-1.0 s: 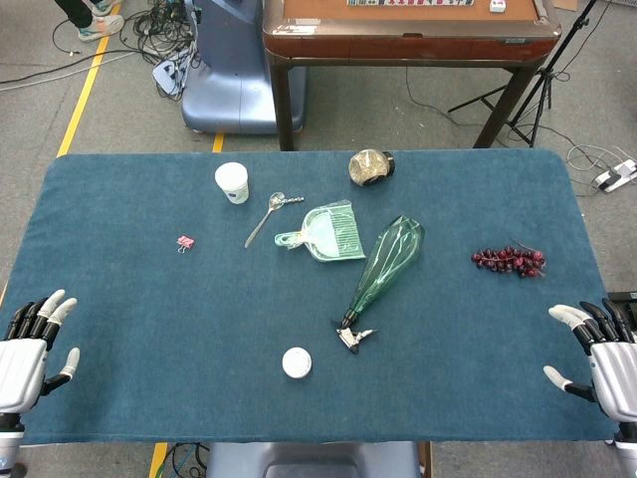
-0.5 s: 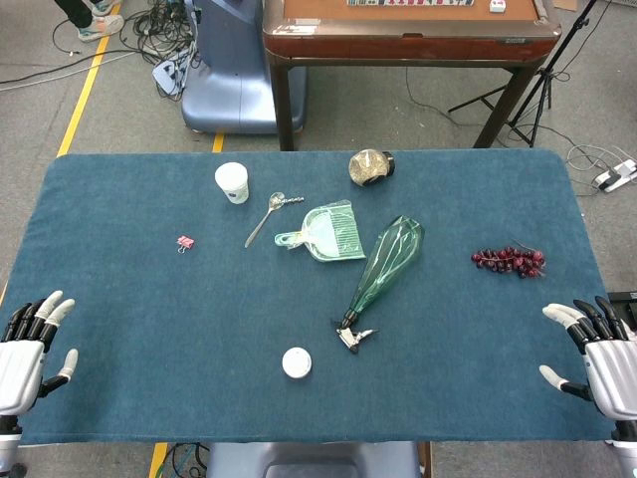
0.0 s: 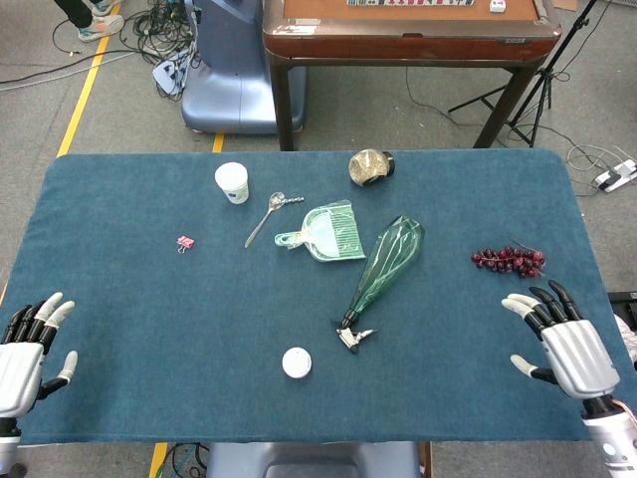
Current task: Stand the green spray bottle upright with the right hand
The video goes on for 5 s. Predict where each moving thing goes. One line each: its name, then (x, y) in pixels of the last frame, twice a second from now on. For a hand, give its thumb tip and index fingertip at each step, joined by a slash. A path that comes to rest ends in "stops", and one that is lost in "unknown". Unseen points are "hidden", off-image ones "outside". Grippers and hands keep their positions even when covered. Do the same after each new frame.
green spray bottle: (384, 274) (384, 274) (384, 274) (384, 274) (384, 274) (381, 273) (374, 275) (376, 281) (378, 287) (377, 297) (381, 304)
left robot hand: (74, 354)/(73, 304) (66, 356)/(64, 307) (63, 358)/(60, 308) (59, 360)/(56, 310) stops
right robot hand: (513, 357)/(504, 302) (444, 337)/(412, 292) (400, 320)/(365, 285) (374, 311)/(343, 285) (368, 307)/(343, 289) (365, 304)/(345, 287) (359, 297)/(347, 274) (372, 292)/(360, 261) (383, 288)/(370, 262) (383, 299)/(370, 274) (386, 315)/(377, 281)

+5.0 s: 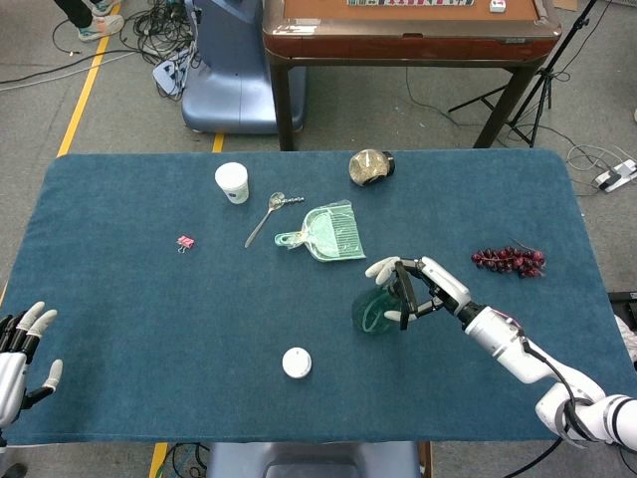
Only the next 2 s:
left robot hand: (59, 361)/(56, 313) (59, 361)/(56, 311) (62, 357)/(59, 308) (70, 355)/(69, 305) (75, 354)/(75, 304)
right robot hand: (386, 315)/(377, 281) (395, 322)/(378, 270) (418, 319)/(402, 259) (480, 337)/(469, 277) (515, 362)/(508, 303)

